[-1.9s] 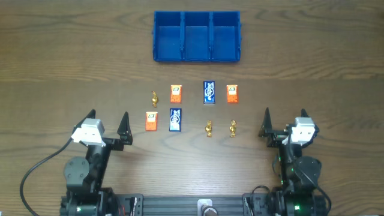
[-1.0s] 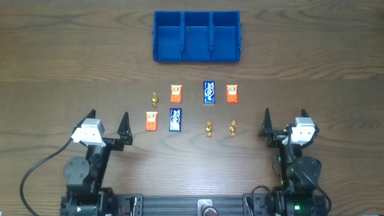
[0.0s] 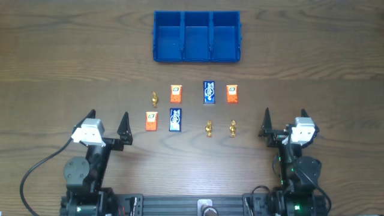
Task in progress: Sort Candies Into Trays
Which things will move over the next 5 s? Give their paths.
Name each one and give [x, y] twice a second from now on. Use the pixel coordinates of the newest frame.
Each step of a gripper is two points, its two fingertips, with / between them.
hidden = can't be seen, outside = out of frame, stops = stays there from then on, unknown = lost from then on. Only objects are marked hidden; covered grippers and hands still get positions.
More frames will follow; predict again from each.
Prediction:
orange Tic Tac box: [151, 121] [151, 121] [151, 121] [151, 121] [151, 121] [151, 121] hidden [151, 121] [157, 95] [164, 62] [169, 37]
robot's left gripper: [96, 109]/[127, 112] [96, 109]/[127, 112] [96, 109]/[127, 112] [96, 109]/[127, 112] [101, 115]/[131, 118] [128, 113]/[156, 115] [136, 120]/[162, 120] [142, 120]/[159, 120] [149, 120]/[157, 120] [160, 64]/[170, 63] [161, 31]/[170, 31]

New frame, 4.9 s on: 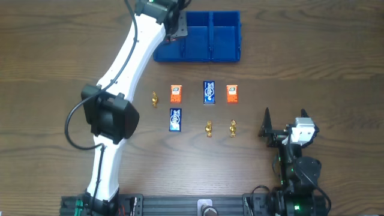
orange Tic Tac box: [169, 36] [169, 43] [169, 49] [169, 49] [169, 49] hidden [169, 49] stops
orange Tic Tac box: [176, 94] [176, 94] [176, 94] hidden hidden hidden hidden hidden [170, 48] stops
robot's left gripper: [166, 28]/[176, 28] [161, 27]/[170, 26] [163, 43]/[188, 43] [168, 98]/[189, 99] [172, 96]/[183, 96] [177, 74]/[186, 74] [162, 31]/[171, 30] [155, 35]/[180, 33] [229, 77]/[254, 79] [224, 93]/[247, 94] [230, 97]/[240, 98]

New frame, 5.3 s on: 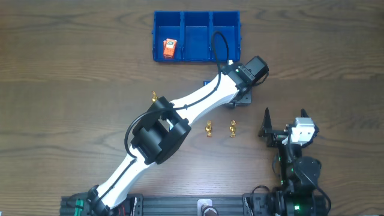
robot's left gripper: [231, 97]/[240, 98] [205, 49]/[215, 48] [164, 32]/[174, 31] [160, 36]/[175, 36] [118, 7]/[153, 3] [67, 91]/[105, 91] [93, 109]/[125, 112] stops
robot's right gripper: [268, 108]/[301, 109] [268, 108]/[301, 109] [268, 108]/[301, 109] [268, 108]/[301, 109] [268, 108]/[301, 109] [268, 108]/[301, 109] [268, 108]/[301, 109] [268, 108]/[301, 109] [266, 106]/[298, 106] [224, 78]/[252, 73] [159, 114]/[187, 108]

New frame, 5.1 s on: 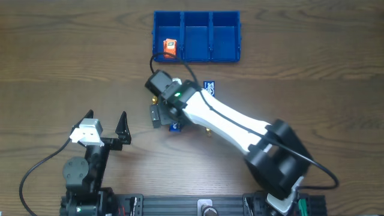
blue Eclipse gum pack: [175, 120] [175, 120] hidden hidden [197, 36] [198, 44] hidden hidden [198, 46] stops
robot's right gripper: [158, 119]/[186, 114] [164, 120]/[187, 120] [172, 119]/[182, 119] [170, 80]/[178, 79] [192, 27]/[200, 27] [189, 32]/[202, 31] [192, 45]/[211, 43] [200, 99]/[218, 98] [202, 97]/[217, 98] [204, 97]/[212, 97] [193, 19]/[202, 19]

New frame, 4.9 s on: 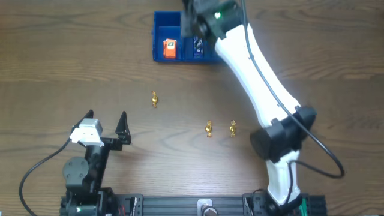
gold-wrapped candy: [155, 100] [155, 100] hidden hidden hidden hidden hidden hidden hidden hidden [227, 46]
robot's right gripper: [192, 18]/[201, 19] [193, 34]/[201, 34] [174, 36]/[203, 35] [144, 99]/[171, 93] [144, 102]/[166, 99] [148, 102]/[160, 100] [153, 102]/[157, 102] [190, 48]/[195, 48] [221, 35]/[226, 35] [212, 38]/[239, 40] [191, 109]/[219, 107]

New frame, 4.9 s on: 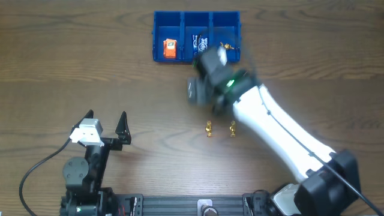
gold-wrapped candy: [209, 128] hidden hidden hidden hidden [223, 41] [223, 46] stops
robot's right gripper: [193, 92]/[223, 90] [194, 129]/[220, 127] [203, 129]/[211, 129] [211, 120]/[215, 120] [221, 29]/[225, 29] [216, 33]/[237, 33] [220, 97]/[242, 98] [222, 125]/[241, 127] [229, 126]/[235, 127] [231, 127]/[235, 127] [235, 23]/[239, 23]

